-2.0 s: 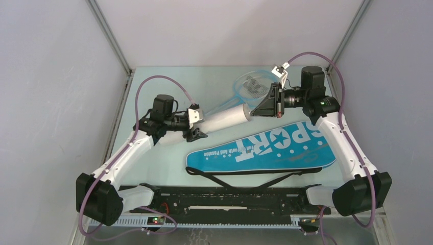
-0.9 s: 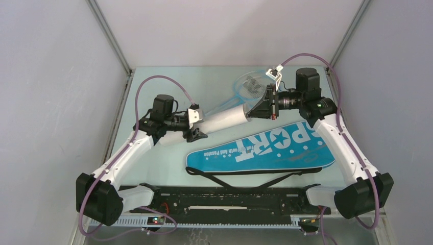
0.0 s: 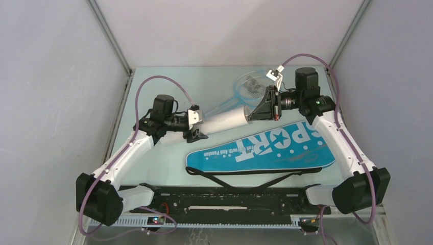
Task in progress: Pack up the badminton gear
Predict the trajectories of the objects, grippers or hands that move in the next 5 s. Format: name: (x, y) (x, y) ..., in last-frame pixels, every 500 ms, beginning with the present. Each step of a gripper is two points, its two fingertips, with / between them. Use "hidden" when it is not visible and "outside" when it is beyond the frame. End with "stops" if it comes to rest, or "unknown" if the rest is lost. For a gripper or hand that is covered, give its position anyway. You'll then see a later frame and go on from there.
white shuttlecock tube: (206, 126) (206, 126) (206, 127) (205, 128) (204, 129) (204, 129) (203, 127) (202, 126) (202, 126) (197, 126) (194, 123)
robot's left gripper: (207, 122)/(208, 136) (207, 122)/(208, 137) (207, 124)/(208, 138) (207, 125)/(208, 139) (207, 126)/(208, 139) (207, 126)/(208, 140) (205, 123)/(207, 136) (204, 124)/(207, 136) (204, 123)/(206, 136) (198, 123)/(201, 136) (189, 115)/(194, 127)
robot's right gripper: (248, 118)/(248, 118) (248, 119)/(248, 119) (248, 119)/(248, 119) (245, 122)/(245, 122) (246, 122)/(246, 122) (246, 123)/(246, 122) (248, 119)/(248, 118) (248, 117)/(248, 117) (252, 116)/(252, 116) (256, 130)/(256, 130) (256, 149)/(256, 149)

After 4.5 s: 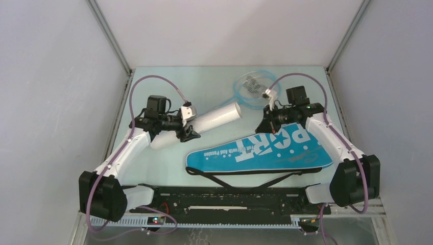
white shuttlecock tube: (197, 126) (194, 123) (191, 120) (188, 118) (192, 119) (195, 120) stops
robot's left gripper: (198, 123)/(201, 135) (189, 115)/(194, 127) (188, 114)/(194, 126) (188, 113)/(193, 126) (192, 114)/(196, 128) (196, 116)/(199, 130) stops
robot's right gripper: (255, 131)/(255, 131) (256, 149)/(256, 149) (258, 150)/(260, 148) (260, 151)/(261, 149) (259, 127)/(259, 127) (253, 95)/(253, 95) (241, 100)/(241, 100) (238, 105)/(238, 105) (237, 107)/(237, 107) stops

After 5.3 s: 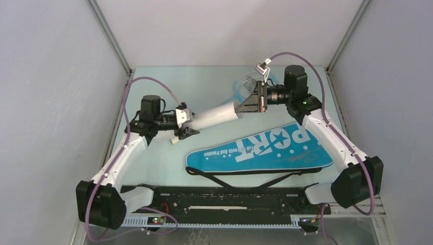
white shuttlecock tube: (197, 122) (197, 122) (197, 123) (198, 125) (196, 125) (196, 125) (197, 124) (197, 124) (198, 125) (186, 118) (165, 114)
robot's left gripper: (198, 117)/(200, 131) (198, 118)/(200, 132) (198, 119)/(201, 132) (198, 121)/(200, 135) (198, 121)/(200, 135) (198, 119)/(201, 133) (198, 119)/(201, 133) (197, 121)/(200, 135) (199, 122)/(202, 136) (184, 113)/(191, 124) (162, 109)/(172, 114)
robot's right gripper: (235, 110)/(235, 110) (234, 112)/(234, 111) (233, 112)/(233, 111) (234, 116)/(236, 114) (233, 119)/(235, 115) (234, 116)/(237, 112) (235, 117)/(239, 113) (232, 119)/(236, 114) (236, 115)/(241, 111) (254, 103)/(259, 99) (261, 106)/(268, 102)

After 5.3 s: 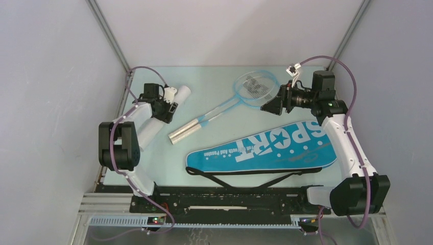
robot's left gripper: (161, 114)/(171, 119) (160, 116)/(171, 121) (154, 108)/(170, 116) (150, 97)/(167, 106) (160, 100)/(175, 111) (162, 102)/(178, 113) (163, 102)/(178, 114) (166, 102)/(180, 114) (171, 104)/(184, 118) (210, 120)/(213, 140) (240, 138)/(239, 157)
robot's right gripper: (262, 107)/(268, 103) (263, 107)/(270, 103) (267, 144)/(274, 134) (287, 177)/(290, 163) (288, 174)/(290, 159) (280, 169)/(282, 155) (281, 169)/(283, 157) (285, 160)/(285, 160) (289, 158)/(289, 158) (287, 145)/(287, 145) (286, 146)/(286, 146)

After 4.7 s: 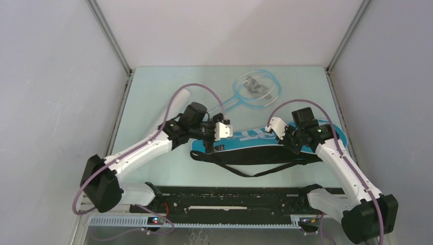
blue racket bag: (272, 144) (272, 145) (272, 146) (249, 128) (226, 111) (207, 108) (190, 109) (176, 108) (174, 104) stops
robot's left gripper: (224, 129)/(225, 149) (243, 140)/(242, 156) (242, 138)/(242, 138) (229, 107)/(229, 107) (203, 90)/(203, 90) (163, 81)/(163, 81) (154, 99)/(154, 99) (147, 102)/(147, 102) (142, 97)/(142, 97) (145, 96)/(145, 96) (145, 95)/(145, 95)
robot's right gripper: (286, 146)/(286, 146) (286, 148)/(286, 148) (288, 147)/(288, 147) (285, 123)/(296, 111) (285, 105)/(299, 95) (278, 98)/(293, 92) (239, 105)/(250, 100) (225, 100)/(235, 99) (225, 91)/(234, 90) (227, 100)/(236, 101) (227, 100)/(236, 102)

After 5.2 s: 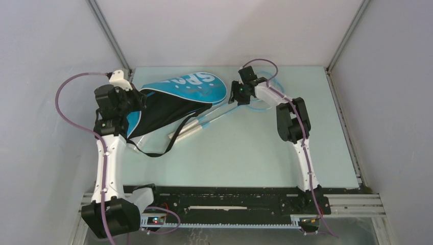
blue racket bag: (173, 102) (176, 101) (179, 102) (179, 101) (175, 96) (168, 85) (162, 84) (161, 84) (164, 85) stops
blue badminton racket: (237, 107) (260, 116) (269, 118) stops
blue badminton racket: (231, 101) (235, 105) (235, 105) (235, 105) (235, 105) (235, 105) (235, 106) (241, 116) (245, 118) stops
robot's left gripper: (145, 95)/(145, 95) (148, 93)/(148, 93) (151, 93)/(151, 93) (151, 93)/(151, 93) (147, 84)/(147, 84) (140, 76)/(140, 76) (132, 76)/(132, 76) (131, 77)/(131, 77) (134, 77)/(134, 77) stops
robot's right gripper: (230, 102)/(239, 104) (255, 112)/(263, 112) (255, 119)/(263, 116) (258, 121)/(265, 117) (240, 105)/(249, 102) (225, 102)/(233, 99) (223, 107)/(231, 104) (235, 116)/(242, 111) (250, 109)/(257, 102) (245, 119)/(249, 110) (246, 123)/(247, 114)

